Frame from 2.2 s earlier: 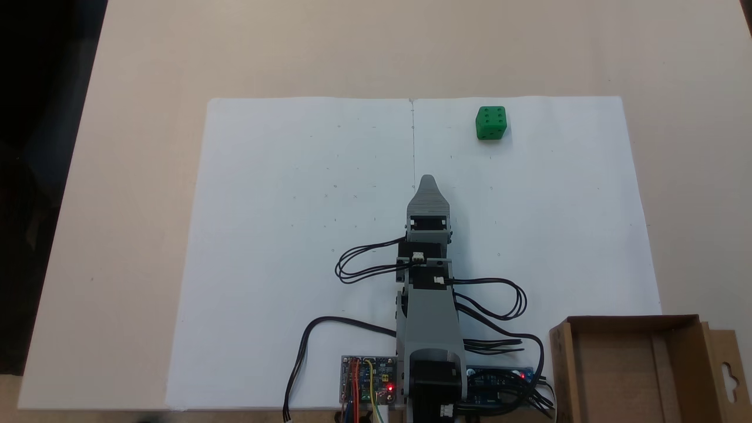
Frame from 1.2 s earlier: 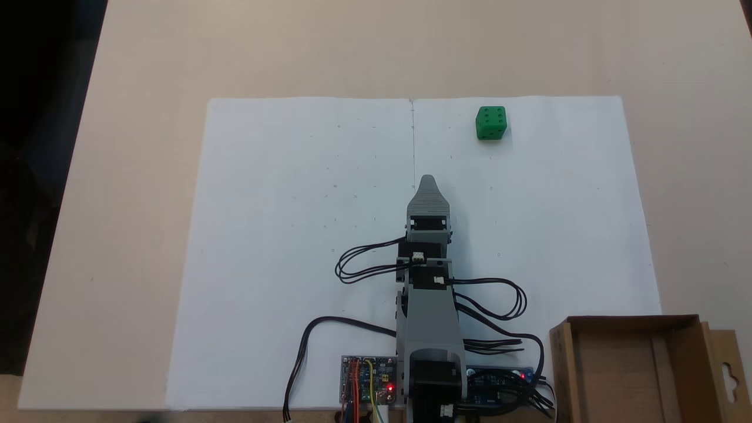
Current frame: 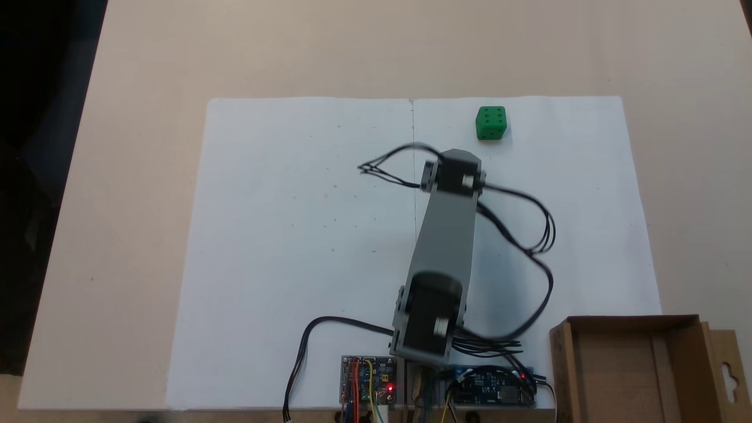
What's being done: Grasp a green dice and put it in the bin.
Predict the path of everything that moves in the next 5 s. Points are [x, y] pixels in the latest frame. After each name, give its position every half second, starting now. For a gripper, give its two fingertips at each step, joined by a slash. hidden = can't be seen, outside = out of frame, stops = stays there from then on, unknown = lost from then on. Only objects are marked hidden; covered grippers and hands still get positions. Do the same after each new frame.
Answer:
gripper: [458, 145]/[450, 183] [466, 93]/[462, 132] [465, 73]/[465, 110] [459, 73]/[464, 108] [472, 77]/[476, 112] [485, 82]/[489, 116] [490, 90]/[494, 123] [489, 98]/[493, 126] [495, 99]/[498, 123] [496, 106]/[498, 123] [519, 85]/[520, 104]

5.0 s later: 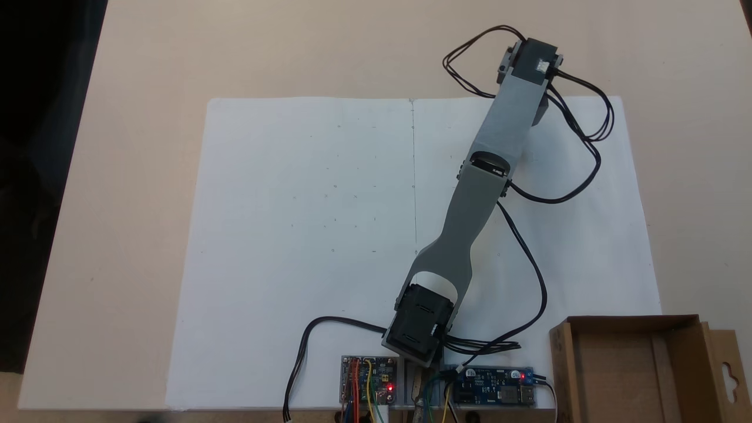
gripper: [519, 85]/[520, 104] [677, 155]/[665, 175] outside/[731, 315] [744, 353]/[715, 361] [730, 366]/[702, 372] outside/[699, 373] outside/[715, 271] [563, 74]/[546, 120] [427, 136]/[431, 177] [428, 158]/[431, 195] [434, 163]/[432, 195]

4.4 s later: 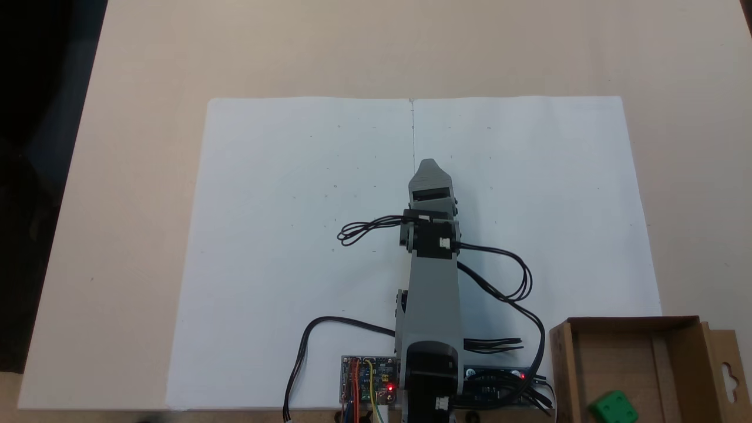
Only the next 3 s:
gripper: [425, 150]/[429, 188] [432, 164]/[431, 198] [427, 148]/[425, 177] [422, 160]/[420, 192] [422, 176]/[420, 210] stops

